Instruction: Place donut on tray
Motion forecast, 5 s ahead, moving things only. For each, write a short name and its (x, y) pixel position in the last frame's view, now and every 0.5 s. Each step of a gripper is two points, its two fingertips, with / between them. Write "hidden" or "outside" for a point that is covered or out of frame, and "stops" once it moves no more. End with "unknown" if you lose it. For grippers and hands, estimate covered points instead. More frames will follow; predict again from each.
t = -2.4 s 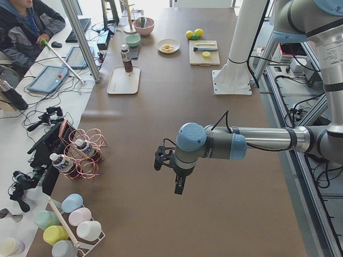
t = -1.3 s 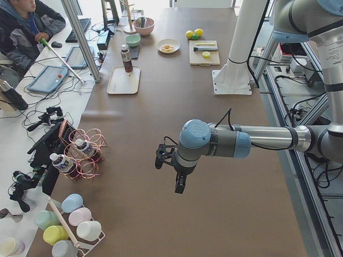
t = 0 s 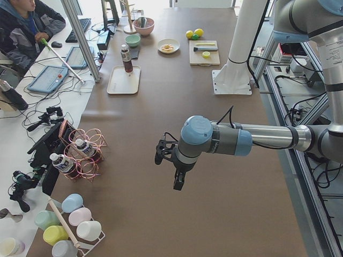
robot's right gripper: (176, 3)/outside (176, 3)/outside (176, 3)/outside (175, 4)/outside (175, 5)/(174, 2) (175, 9)/(173, 6) (175, 14)/(173, 11) (173, 23)/(172, 20) (171, 32)/(170, 29) (165, 41)/(166, 38) (165, 43)/(166, 40)

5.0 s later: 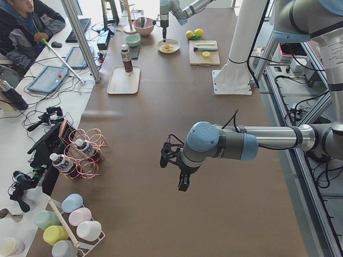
cream round plate: (168, 46) (167, 46) (165, 47) (164, 49) (165, 53) (166, 56) (164, 58) (164, 60) (168, 60) (173, 60) (173, 60)
yellow glazed donut: (167, 48) (165, 48) (164, 49) (162, 52) (164, 55) (165, 58) (162, 61) (163, 63) (166, 64) (170, 65) (170, 65)
robot's left gripper: (180, 186)/(183, 166) (180, 186)/(183, 165) (181, 186)/(184, 166) (176, 178)/(180, 158) (161, 137)/(165, 120) (163, 96)/(164, 82) (173, 80)/(172, 68) (177, 75)/(175, 63) (177, 75)/(175, 64) stops
robot's right gripper: (165, 43)/(166, 40) (166, 44)/(166, 42) (166, 43)/(166, 43) (164, 42)/(164, 41) (167, 44)/(167, 44) (170, 51)/(170, 51) (168, 54)/(168, 54) (170, 54)/(171, 54) (175, 55)/(175, 55) (178, 55)/(178, 55) (179, 54)/(179, 54)

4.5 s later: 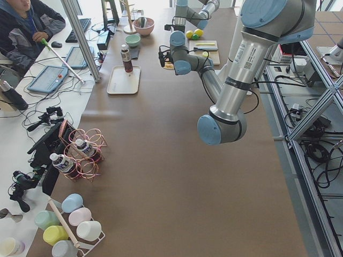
cream round plate: (173, 60) (173, 60) (174, 60) (174, 60) (173, 61) (160, 65) (147, 69) (134, 73) (123, 81) stops
yellow glazed donut: (170, 65) (170, 65) (171, 65) (171, 65) (171, 65) (157, 67) (143, 68) (129, 71) (118, 80) stops
robot's left gripper: (176, 75)/(174, 65) (177, 74)/(175, 67) (177, 73)/(175, 68) (176, 71)/(176, 70) (177, 70)/(177, 70) (176, 72)/(176, 72) (162, 77)/(162, 76) (140, 83)/(140, 82) (129, 91)/(129, 91) stops
robot's right gripper: (177, 55)/(178, 55) (179, 54)/(179, 54) (179, 54)/(179, 54) (179, 54)/(179, 54) (179, 54)/(180, 54) (176, 48)/(179, 48) (172, 41)/(175, 40) (172, 33)/(174, 31) (173, 22)/(173, 21) (176, 16)/(176, 15) (177, 13)/(177, 11)

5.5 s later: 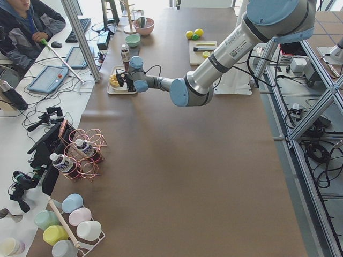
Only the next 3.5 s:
robot's left gripper: (129, 92)/(128, 89) (130, 92)/(127, 86) (132, 96)/(130, 85) (132, 109)/(136, 97) (138, 127)/(147, 116) (149, 155)/(160, 142) (159, 172)/(170, 156) (164, 178)/(174, 161)
robot's right gripper: (178, 10)/(177, 8) (178, 9)/(177, 6) (174, 7)/(174, 4) (172, 5)/(172, 2) (172, 3)/outside stops

